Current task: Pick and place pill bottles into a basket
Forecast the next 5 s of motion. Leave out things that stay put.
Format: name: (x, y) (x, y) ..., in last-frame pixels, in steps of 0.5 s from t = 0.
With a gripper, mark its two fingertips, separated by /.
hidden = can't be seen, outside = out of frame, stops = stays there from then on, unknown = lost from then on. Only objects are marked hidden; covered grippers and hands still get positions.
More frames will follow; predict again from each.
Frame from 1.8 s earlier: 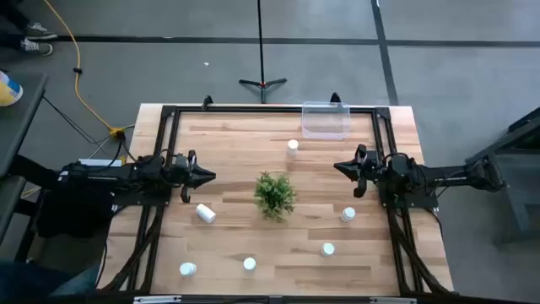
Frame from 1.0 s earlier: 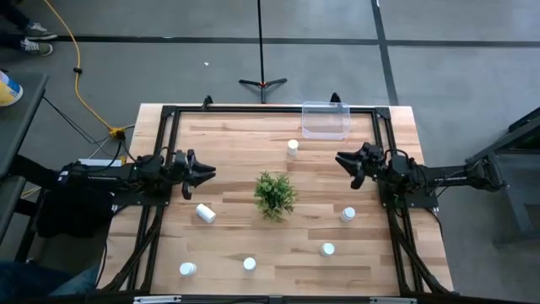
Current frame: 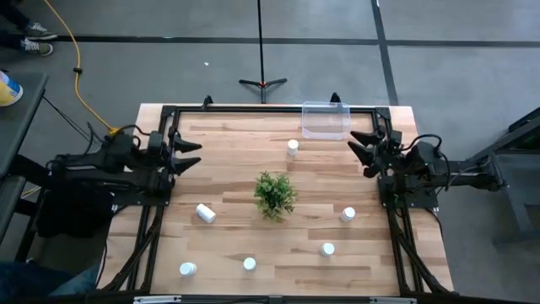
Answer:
robot's left gripper: (203, 147)/(202, 159) (206, 157)/(204, 171) (203, 151)/(202, 164) (206, 156)/(204, 170) (206, 169)/(203, 181) (211, 181)/(205, 193) (213, 182)/(209, 193) (204, 186)/(197, 199) (206, 192)/(196, 210) (201, 196)/(193, 212) (206, 199)/(197, 215)
robot's right gripper: (347, 143)/(349, 134) (347, 142)/(349, 133) (335, 165)/(337, 157) (333, 168)/(333, 167) stops

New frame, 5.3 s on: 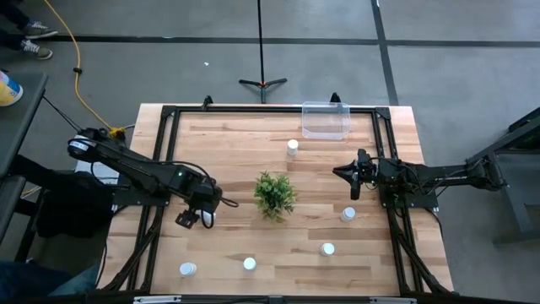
white pill bottle: (206, 213) (206, 213) (206, 213) (206, 213) (206, 213) (206, 213) (206, 212) (207, 211) (220, 193) (235, 172) (246, 156)
robot's left gripper: (208, 201)/(199, 217) (209, 203)/(200, 218) (208, 204)/(199, 219) (208, 205)/(199, 220) (207, 205)/(198, 219) (206, 206)/(200, 216) (205, 207)/(199, 216) (204, 206)/(199, 216) (215, 195)/(213, 205) (237, 172)/(237, 182) (250, 154)/(251, 164)

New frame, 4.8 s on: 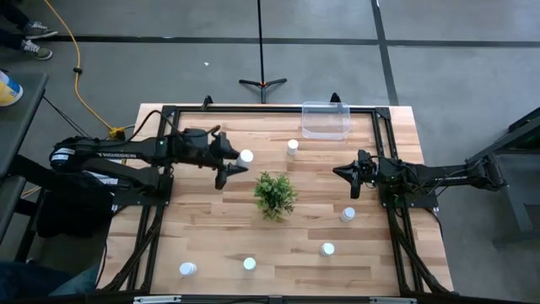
white pill bottle: (244, 159) (249, 153) (253, 150) (254, 149) (254, 149) (254, 151) (254, 153) (254, 154) (254, 157) stops
robot's left gripper: (247, 158)/(248, 169) (253, 147)/(254, 158) (259, 149)/(260, 159) (259, 149)/(260, 159) (259, 149)/(260, 159) (259, 151)/(260, 160) (259, 155)/(259, 164) (259, 157)/(259, 165) (259, 161)/(259, 169) stops
robot's right gripper: (333, 171)/(333, 170) (333, 164)/(333, 164) (336, 156)/(337, 152) (338, 161)/(340, 148) (331, 156)/(334, 142) (316, 152)/(321, 134) (323, 135)/(318, 126) (308, 154)/(306, 153) (291, 165)/(288, 166) (275, 163)/(272, 163) (266, 161)/(263, 161)

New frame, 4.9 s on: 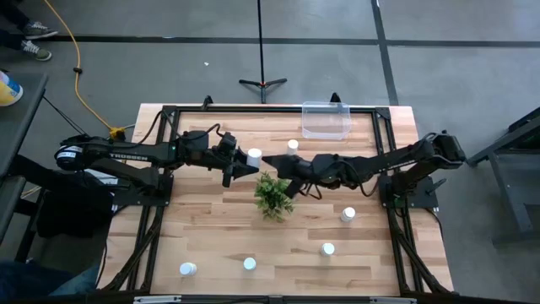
robot's left gripper: (259, 163)/(258, 170) (258, 165)/(258, 171) (258, 164)/(258, 171) (257, 163)/(257, 169) (257, 167)/(256, 172) (260, 164)/(260, 169) (262, 164)/(262, 169) (263, 162)/(262, 167) (263, 160)/(262, 167) (260, 158)/(258, 167) (238, 149)/(238, 156)
robot's right gripper: (266, 158)/(263, 158) (262, 163)/(257, 164) (257, 160)/(252, 160) (259, 155)/(253, 156) (254, 160)/(251, 161) (254, 159)/(251, 159) (255, 158)/(251, 159) (254, 157)/(252, 157) (255, 156)/(252, 156) stops

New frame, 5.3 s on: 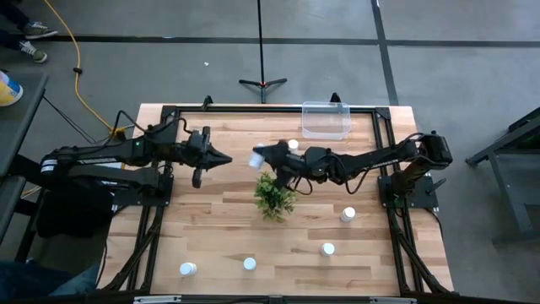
white pill bottle: (257, 156) (265, 149) (263, 145) (262, 140) (264, 112) (269, 104) (283, 92) (300, 86) (321, 101) (320, 106) (316, 108)
robot's left gripper: (231, 159)/(231, 160) (221, 162)/(221, 162) (218, 164)/(218, 164) (219, 164)/(219, 164) (219, 164)/(219, 164) (219, 164)/(219, 164) (219, 162)/(219, 162) stops
robot's right gripper: (256, 152)/(255, 148) (263, 145)/(265, 138) (257, 152)/(260, 141) (256, 148)/(257, 138) (259, 119)/(259, 110) (265, 109)/(266, 101) (278, 99)/(280, 92) (295, 95)/(297, 90) (315, 106)/(318, 102) (317, 114)/(320, 110) (310, 112)/(314, 108)

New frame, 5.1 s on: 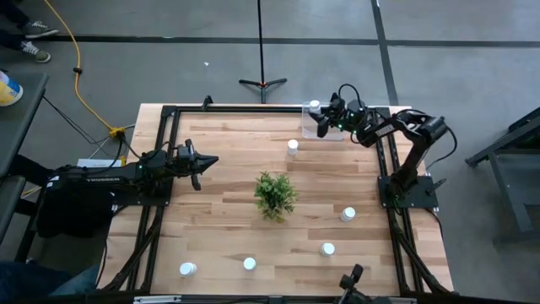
white pill bottle: (315, 108) (315, 110) (311, 109) (309, 107) (311, 112) (314, 124) (317, 130) (318, 132) (319, 132) hidden hidden
robot's right gripper: (310, 113)/(313, 108) (310, 114)/(313, 110) (305, 114)/(309, 110) (305, 111)/(309, 107) (304, 112)/(310, 107) (304, 113)/(310, 107) (305, 113)/(310, 107) (298, 112)/(301, 105) (293, 130)/(295, 121) (292, 146)/(296, 133) (291, 148)/(296, 135)

